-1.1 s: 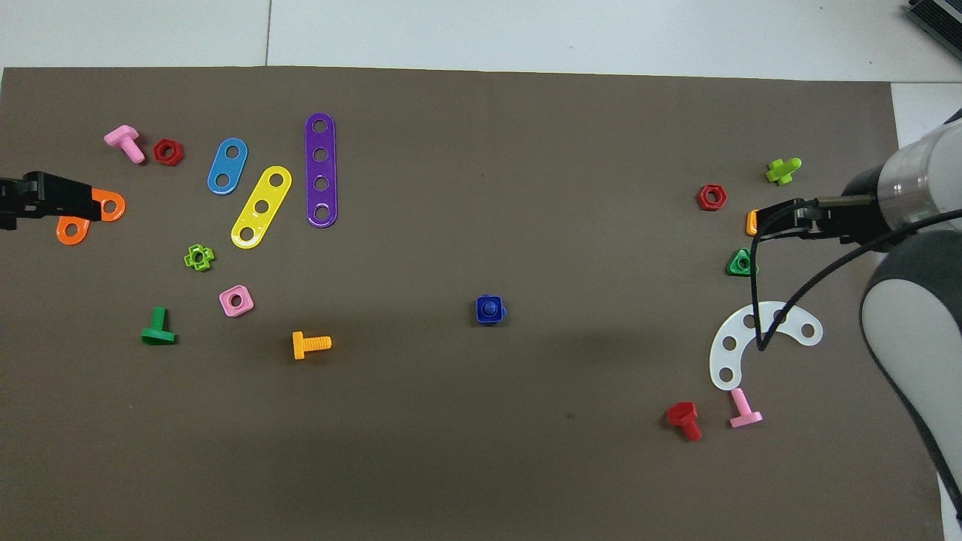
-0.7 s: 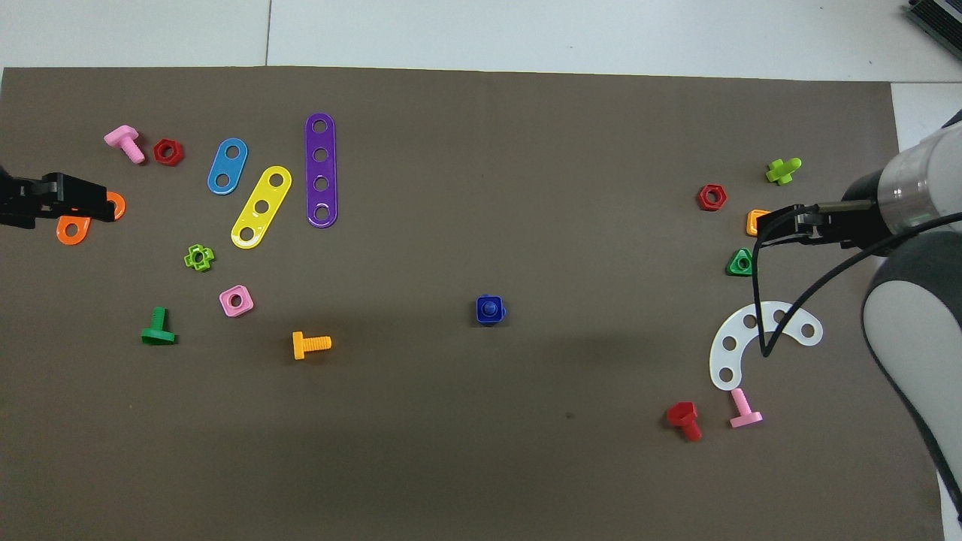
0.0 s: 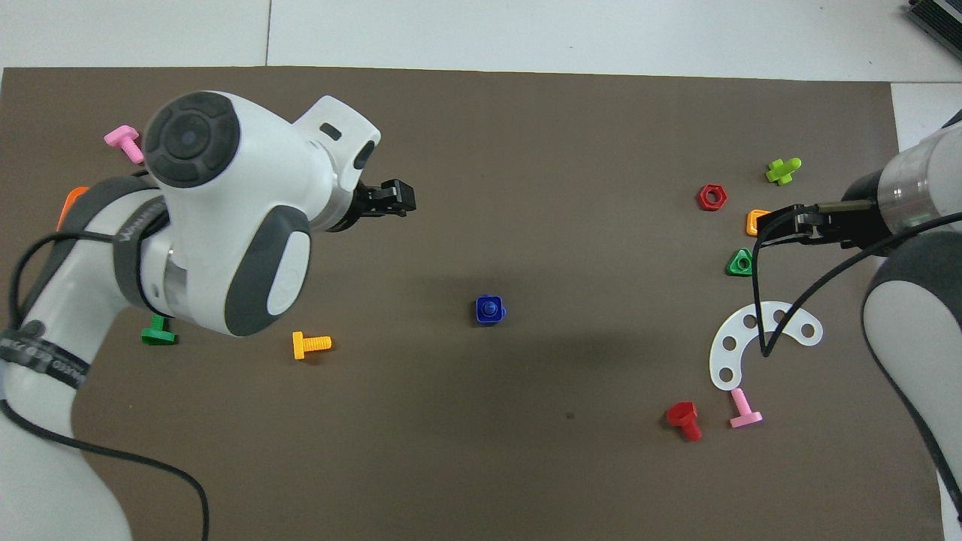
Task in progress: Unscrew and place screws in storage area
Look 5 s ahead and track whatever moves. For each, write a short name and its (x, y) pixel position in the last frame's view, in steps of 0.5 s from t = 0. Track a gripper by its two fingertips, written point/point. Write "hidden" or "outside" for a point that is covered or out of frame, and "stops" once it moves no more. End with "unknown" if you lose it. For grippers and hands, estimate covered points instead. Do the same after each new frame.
blue square nut: (490, 310) (490, 310) (490, 310) hidden hidden (414, 241) (314, 235) (302, 269) stops
robot's left gripper: (401, 206)/(342, 217) (512, 263)/(460, 265) (512, 299)/(464, 294) (506, 314)/(481, 310) (502, 292)/(475, 289) (370, 218)/(343, 223) (304, 257)/(278, 259) (313, 253)/(261, 258) (160, 230)/(98, 239) (78, 286)/(6, 299) (80, 258)/(4, 266)
robot's right gripper: (842, 239)/(764, 238) (842, 239)/(764, 238) (842, 239)/(764, 238) (842, 239)/(764, 238) (842, 239)/(764, 238) (812, 237)/(739, 241) (651, 252)/(587, 253) (537, 275)/(484, 277) (507, 297)/(467, 300) (497, 300)/(482, 301) (532, 284)/(521, 284)

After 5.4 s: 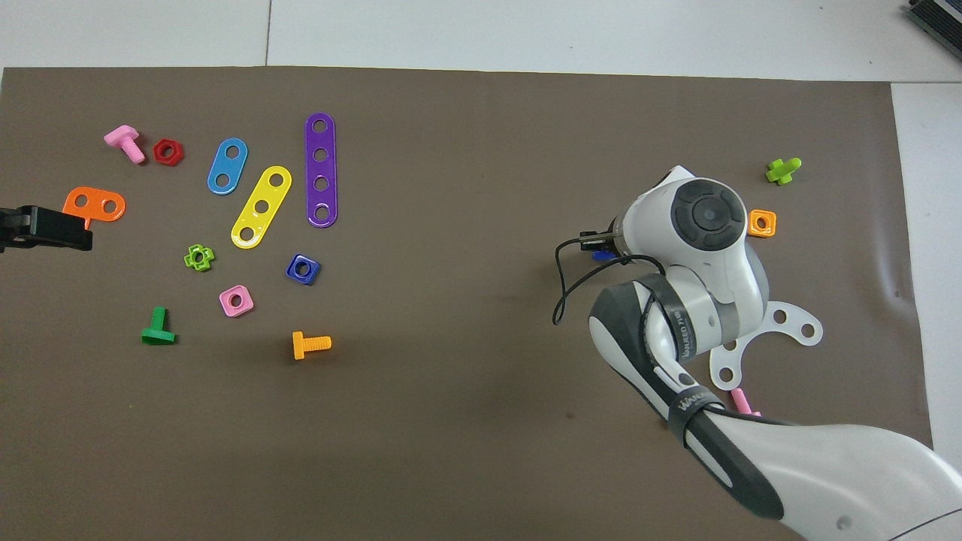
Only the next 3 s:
blue triangular-head screw: (607, 251) (642, 241) (669, 236) stops
robot's right gripper: (612, 244)/(601, 245) (668, 232)/(657, 231) (691, 229)/(661, 228) (750, 211)/(689, 206) (809, 212)/(735, 205) (839, 221)/(758, 219) (844, 236)/(763, 236)

